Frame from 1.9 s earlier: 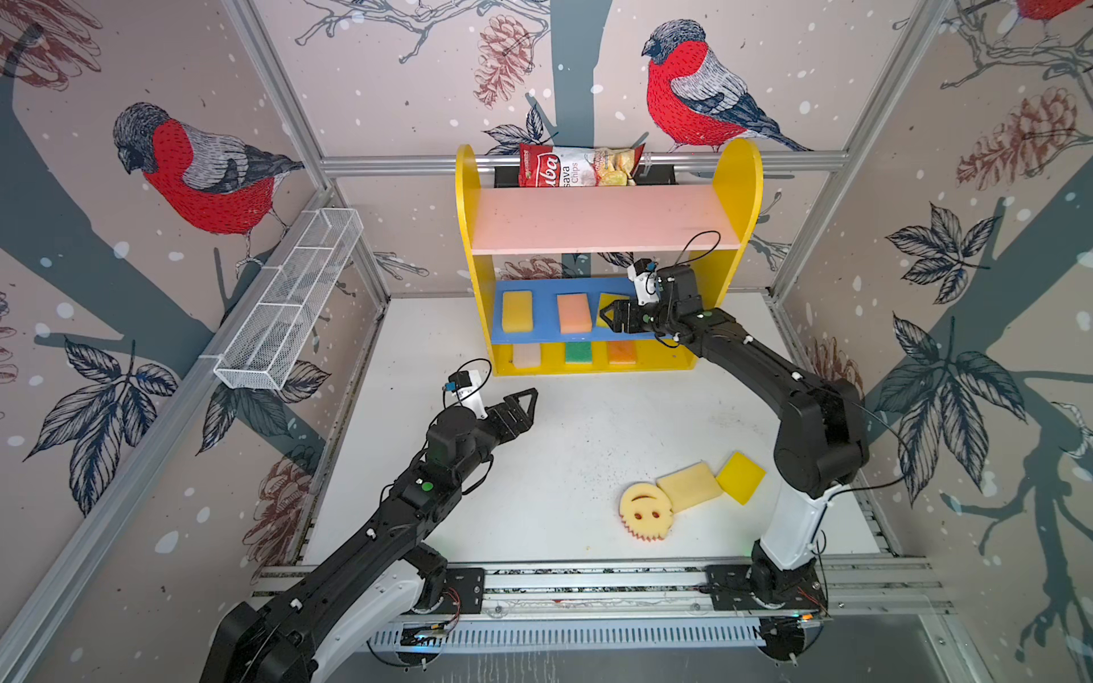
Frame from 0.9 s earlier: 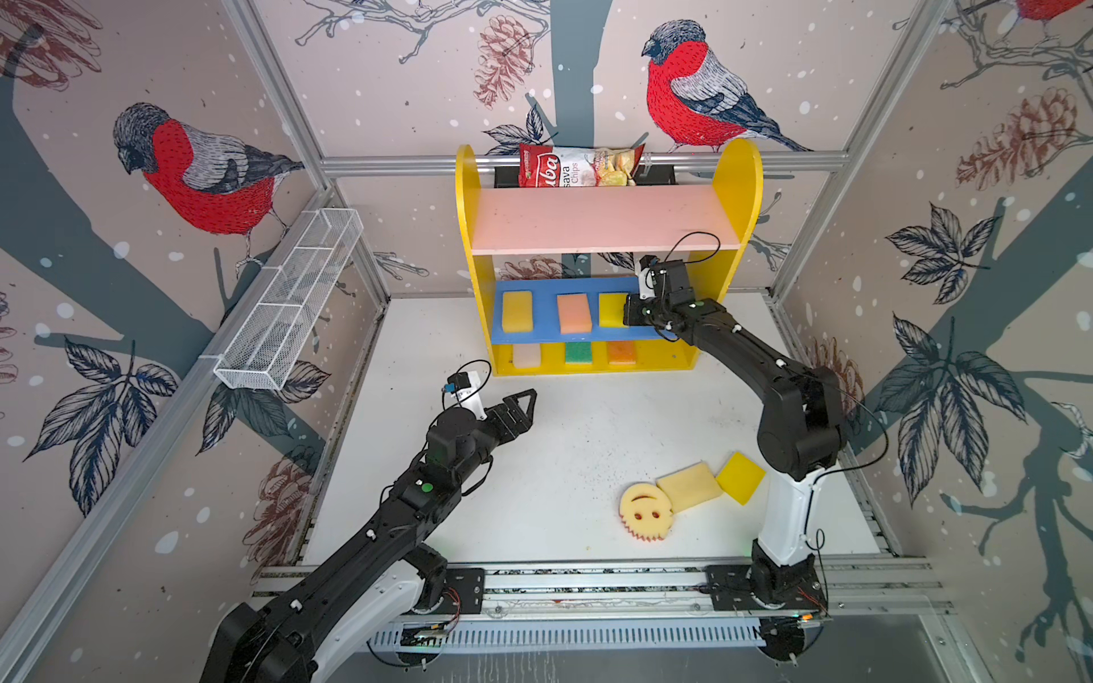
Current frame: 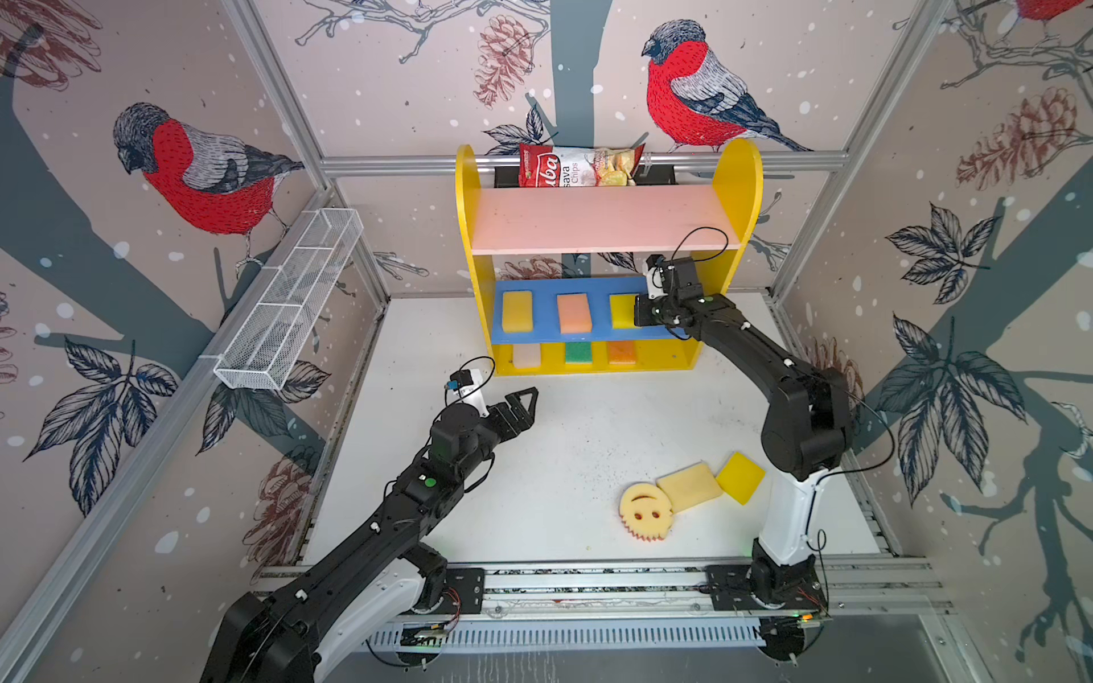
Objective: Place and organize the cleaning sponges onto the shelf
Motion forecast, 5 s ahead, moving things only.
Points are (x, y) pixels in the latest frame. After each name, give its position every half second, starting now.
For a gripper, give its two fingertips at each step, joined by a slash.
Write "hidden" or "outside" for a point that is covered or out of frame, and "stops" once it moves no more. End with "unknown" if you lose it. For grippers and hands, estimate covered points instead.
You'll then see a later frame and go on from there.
robot's left gripper: (507, 403)/(535, 390) (509, 404)/(537, 391) (509, 404)/(537, 391) (509, 405)/(537, 392) (507, 404)/(535, 391) (497, 408)/(525, 396) (493, 413)/(522, 401) (494, 414)/(523, 401) (489, 406)/(520, 394) (480, 406)/(514, 395) (499, 408)/(532, 399)
robot's right gripper: (636, 308)/(637, 308) (637, 311)/(638, 311) (636, 313)/(642, 313) (637, 311)/(647, 310) (624, 312)/(627, 311) (597, 326)/(598, 326) (592, 326)/(594, 326) (589, 326)/(591, 326) (620, 310)/(624, 309) (677, 355)/(704, 358) (722, 406)/(764, 427)

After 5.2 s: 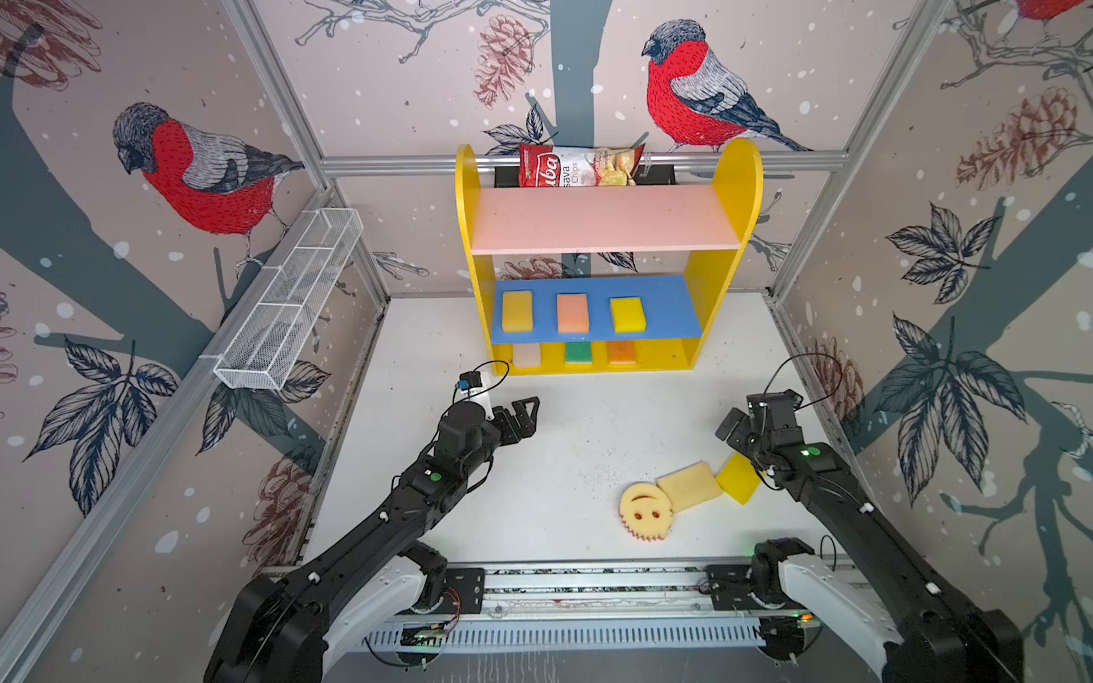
yellow square sponge: (740, 476) (740, 480) (736, 470) (732, 460) (721, 453) (674, 415) (628, 388) (606, 381) (602, 384) (598, 387) (594, 376)
robot's left gripper: (504, 408)/(537, 400) (512, 407)/(545, 401) (499, 405)/(532, 397) (502, 409)/(533, 399) (513, 407)/(542, 397) (507, 403)/(537, 393) (531, 399)/(558, 392) (546, 385)/(571, 383) (559, 381)/(578, 381) (581, 373)/(592, 375) (585, 367)/(586, 368)
robot's right gripper: (728, 423)/(768, 450) (724, 453)/(749, 476) (737, 445)/(738, 445) (700, 403)/(703, 404) (717, 442)/(754, 467) (677, 417)/(679, 417) (612, 405)/(615, 405) (598, 393)/(601, 392) (598, 391)/(601, 389) (583, 399)/(585, 397) (580, 402)/(584, 397)

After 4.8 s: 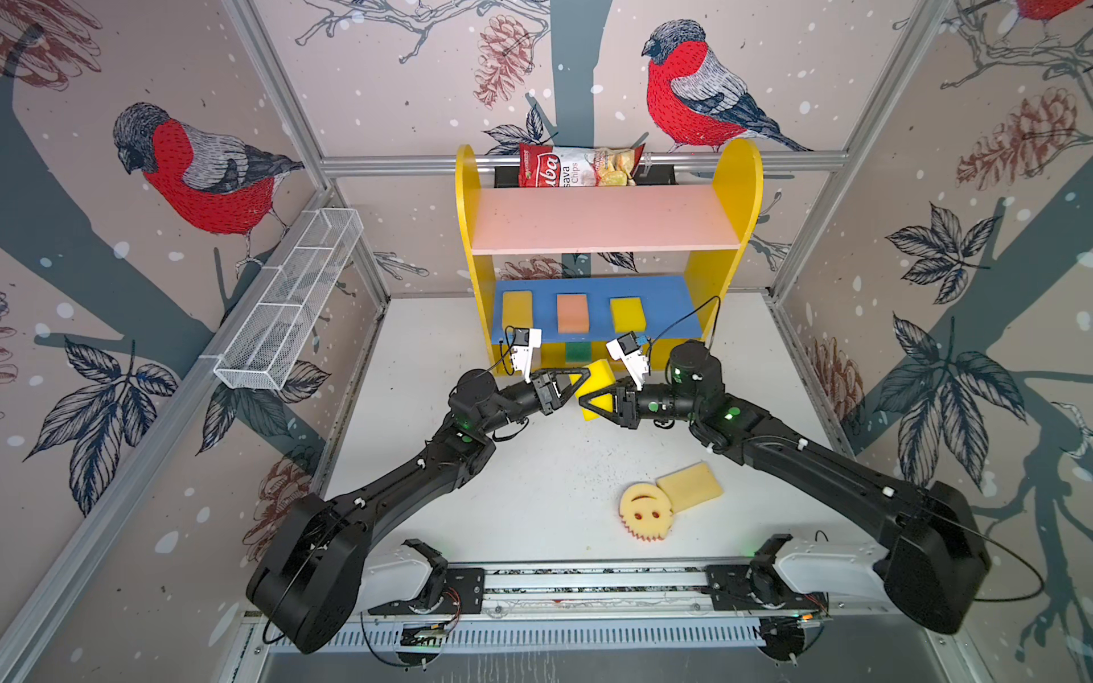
yellow square sponge: (596, 389) (592, 357) (584, 311) (577, 218) (564, 194) (552, 207) (542, 211) (532, 213) stops
robot's left gripper: (586, 371)/(588, 371) (583, 343)/(584, 343) (579, 294)/(580, 294) (573, 207)/(574, 208) (552, 183)/(553, 183) (543, 192)/(544, 192) (469, 214)/(509, 211) (465, 220)/(507, 217) (494, 224)/(534, 222) (503, 229)/(542, 226) (506, 237)/(545, 235)
robot's right gripper: (580, 401)/(583, 398) (584, 400)/(597, 384) (622, 320)/(633, 314) (617, 236)/(630, 224) (599, 189)/(607, 184) (555, 220)/(557, 219) (528, 223)/(529, 223) (524, 219)/(527, 220) (518, 219)/(531, 224) (519, 212)/(537, 219) (524, 199)/(552, 210)

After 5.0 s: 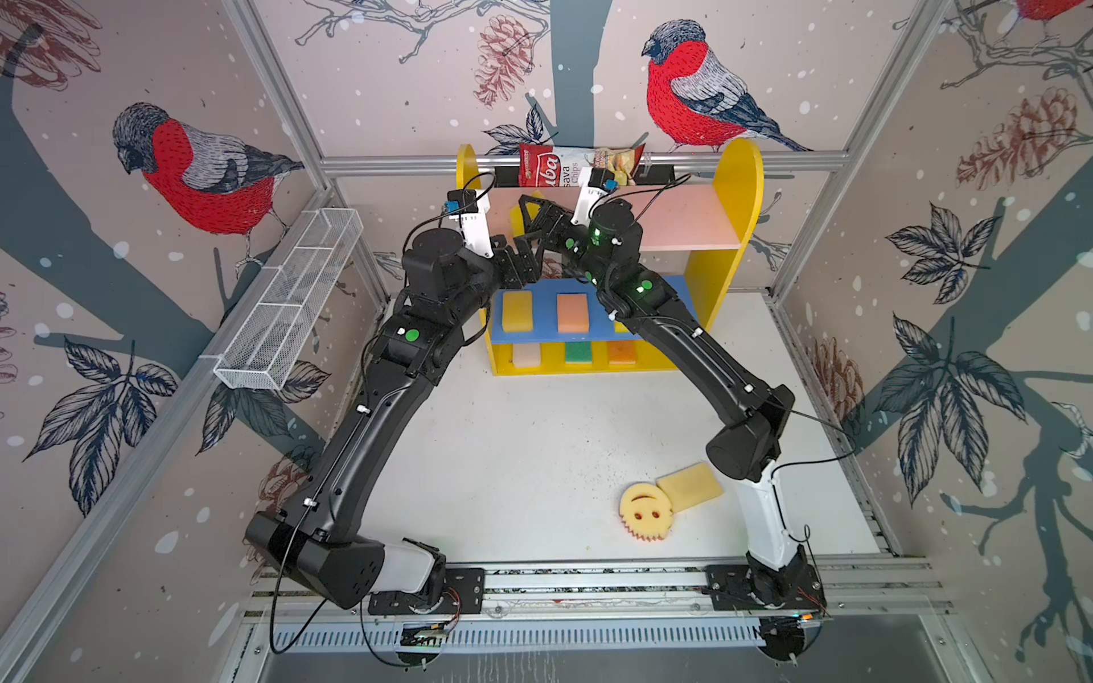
pale yellow rectangular sponge: (688, 487) (688, 487) (688, 487) (688, 487) (688, 487) (688, 487) (688, 487) (685, 483) (680, 478) (668, 458) (623, 382)
robot's left gripper: (506, 237)/(545, 235) (523, 238)/(536, 237) (515, 230)/(528, 229) (515, 232)/(529, 231) (512, 231)/(526, 230) (467, 227)/(486, 226) (402, 252)/(427, 247) (397, 297)/(420, 285) (419, 303)/(442, 288) (447, 301)/(468, 288) (500, 290)/(531, 283)
robot's right gripper: (524, 199)/(552, 210) (543, 200)/(563, 207) (537, 200)/(553, 207) (529, 201)/(544, 208) (530, 199)/(546, 207) (581, 225)/(602, 230) (684, 292)/(713, 300) (680, 375)/(711, 382) (685, 463)/(720, 479) (698, 468)/(699, 468) (642, 375)/(643, 375)

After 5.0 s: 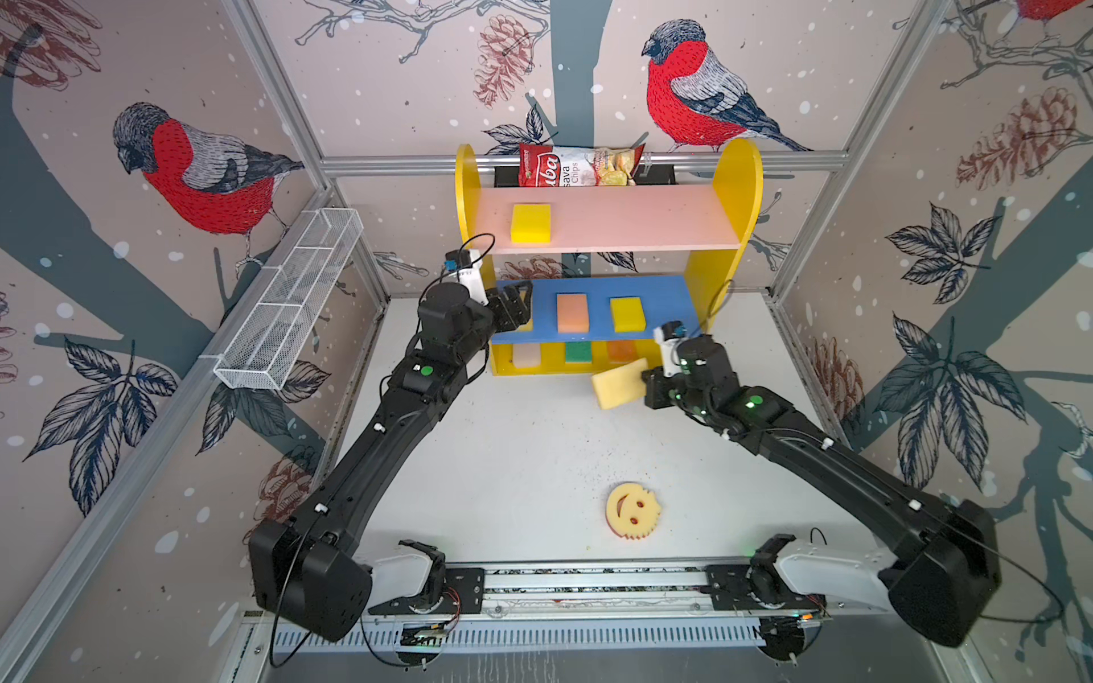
pale yellow rectangular sponge: (623, 382) (565, 367) (557, 350) (549, 329) (542, 307) (535, 290) (534, 290) (542, 282) (560, 256) (579, 230) (591, 212)
robot's left gripper: (500, 290)/(531, 283) (538, 324)/(566, 327) (560, 344)/(563, 345) (558, 315)/(560, 315) (547, 287)/(548, 288) (538, 281)/(540, 282) (534, 280)/(536, 280) (539, 277)/(541, 278) (488, 274)/(520, 274) (468, 286)/(504, 282) (475, 287)/(510, 282)
robot's right gripper: (642, 375)/(643, 375) (584, 348)/(585, 347) (567, 328)/(567, 327) (606, 314)/(630, 300) (580, 320)/(588, 306) (551, 314)/(552, 304) (555, 323)/(556, 309) (537, 304)/(538, 302) (560, 245)/(561, 244) (576, 246)/(577, 246) (591, 232)/(592, 232)

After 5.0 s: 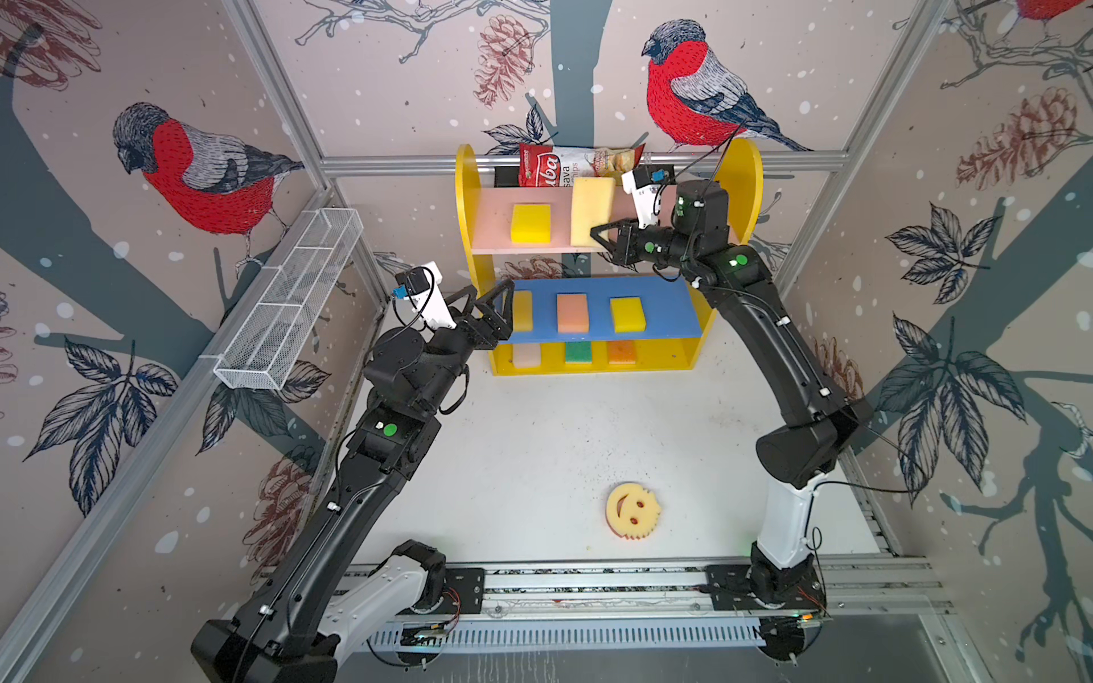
pale yellow rectangular sponge: (591, 212) (587, 215) (587, 213) (589, 201) (601, 201) (618, 203) (635, 205) (644, 205) (645, 205) (663, 203) (628, 200)
robot's right gripper: (591, 232)/(592, 232) (587, 235)/(589, 235) (587, 233)/(588, 232) (583, 222)/(595, 219) (587, 214)/(609, 210) (610, 208)/(628, 209) (620, 208)/(647, 211) (629, 209)/(652, 212) (631, 211)/(658, 214) (640, 212)/(675, 214) (597, 212)/(631, 210)

